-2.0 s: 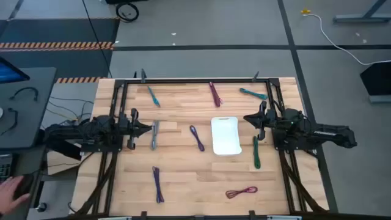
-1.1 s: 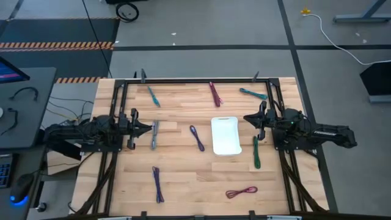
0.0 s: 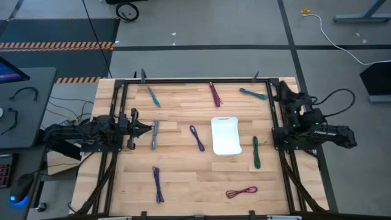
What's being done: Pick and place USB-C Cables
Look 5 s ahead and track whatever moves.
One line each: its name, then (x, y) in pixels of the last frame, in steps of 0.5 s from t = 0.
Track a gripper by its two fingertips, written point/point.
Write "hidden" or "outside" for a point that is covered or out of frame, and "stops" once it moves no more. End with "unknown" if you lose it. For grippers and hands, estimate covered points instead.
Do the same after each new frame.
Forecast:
maroon coiled cable: (216, 95) (216, 95) (216, 95) (216, 95) (216, 95) (216, 94) (216, 93) (214, 88) (212, 103) (218, 134) (220, 140)
robot's right gripper: (282, 80)/(281, 80) (258, 68)/(258, 68) (202, 76)/(202, 76) (208, 71)/(209, 71) (212, 89)/(217, 86) (211, 97)/(216, 95) (213, 96)/(214, 96) (213, 87)/(214, 86) (211, 101)/(212, 101) (220, 138)/(221, 138) (220, 139)/(221, 139)

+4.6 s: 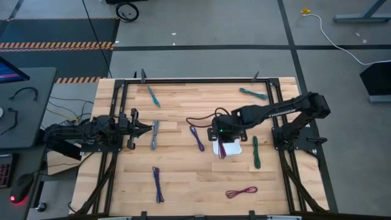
green coiled cable: (257, 152) (257, 152) (257, 152) (257, 152) (257, 152) (257, 152) (256, 151) (252, 146) (249, 140) (231, 129) (225, 140)
robot's right gripper: (219, 142)/(220, 142) (220, 136)/(221, 136) (217, 137)/(218, 137) (215, 136)/(219, 136) (216, 133)/(220, 133) (247, 150)/(251, 148) (255, 152)/(262, 151) (256, 150)/(258, 150) (251, 142)/(252, 142) (227, 124)/(227, 124) (224, 139)/(225, 139)

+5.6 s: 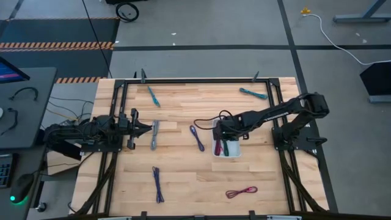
gray coiled cable: (155, 135) (155, 135) (155, 135) (155, 135) (155, 135) (155, 135) (155, 135) (164, 133) (187, 126) (194, 120) (197, 119)
robot's left gripper: (152, 127)/(152, 129) (152, 127)/(152, 129) (150, 124)/(150, 126) (145, 103)/(145, 104) (167, 103)/(167, 104) (151, 120)/(152, 120) (150, 131)/(158, 131) (161, 130)/(163, 131) (193, 124)/(193, 124) (198, 115)/(198, 116) (198, 115)/(198, 116)
robot's right gripper: (222, 139)/(226, 139) (222, 134)/(226, 133) (225, 122)/(228, 122) (226, 125)/(230, 124) (242, 108)/(246, 106) (241, 103)/(244, 101) (237, 105)/(240, 103) (238, 108)/(241, 106) (227, 108)/(229, 105) (201, 110)/(200, 102) (197, 110)/(197, 110)

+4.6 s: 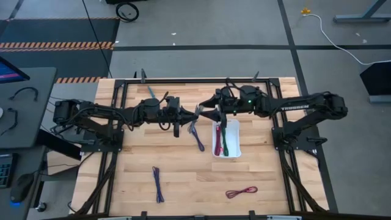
gray coiled cable: (195, 119) (197, 119) (236, 130) (233, 140) (233, 138) (232, 137) (232, 141) stops
dark purple coiled cable: (158, 185) (158, 185) (158, 185) (158, 185) (158, 185) (158, 185) (158, 185) (158, 185) (158, 185) (170, 163) (183, 142)
robot's left gripper: (198, 115)/(198, 116) (198, 116)/(198, 118) (195, 121)/(196, 124) (195, 121)/(196, 123) (194, 122)/(195, 124) (194, 122)/(195, 124) (192, 128)/(193, 129) (151, 169)/(153, 169) (148, 181)/(158, 180) (166, 164)/(167, 164) (186, 137)/(187, 137)
robot's right gripper: (199, 113)/(198, 105) (201, 107)/(201, 107) (234, 118)/(234, 118) (230, 128)/(230, 128) (229, 131)/(231, 130) (231, 123)/(235, 122) (227, 132)/(230, 129) (227, 130)/(230, 127) (230, 130)/(232, 126) (242, 125)/(243, 121) (243, 122)/(245, 118)

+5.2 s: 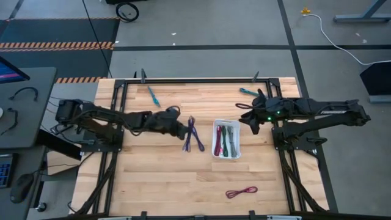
dark purple coiled cable: (189, 134) (198, 123) (198, 123) (197, 123) (203, 121) (226, 135) (233, 141) (235, 144) stops
robot's left gripper: (192, 129)/(192, 129) (200, 118)/(200, 119) (200, 118)/(200, 119) (200, 118)/(200, 119) (192, 123)/(194, 127) (184, 125)/(187, 129) (184, 125)/(187, 129) (184, 125)/(186, 129) (184, 125)/(187, 129) (184, 125)/(187, 129) (161, 119)/(165, 120)
robot's right gripper: (239, 120)/(241, 117) (208, 112)/(209, 107) (195, 116)/(195, 109) (194, 114)/(194, 112) (200, 111)/(200, 110) (225, 119)/(226, 119) (227, 131)/(229, 131) (232, 134)/(233, 134) (233, 134)/(239, 133) (232, 129)/(236, 127) (229, 120)/(231, 117)

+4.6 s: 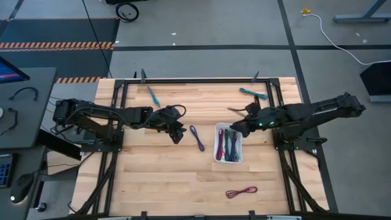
teal coiled cable: (154, 97) (154, 97) (154, 97) (154, 97) (156, 99) (167, 104) (192, 113) (219, 125) (228, 133) (224, 141) (221, 143)
robot's left gripper: (184, 126)/(187, 130) (156, 113)/(160, 114) (144, 90)/(153, 88) (149, 98)/(155, 97) (156, 99)/(159, 99) (163, 102)/(163, 103) (193, 112)/(193, 113) (222, 127)/(223, 128) (228, 135)/(229, 135) (222, 137)/(224, 137) (222, 135)/(227, 136)
robot's right gripper: (230, 127)/(233, 125) (229, 120)/(231, 118) (229, 120)/(231, 118) (228, 120)/(230, 117) (227, 119)/(230, 117) (230, 118)/(232, 116) (239, 116)/(241, 114) (249, 112)/(251, 110) (253, 109)/(255, 107) stops

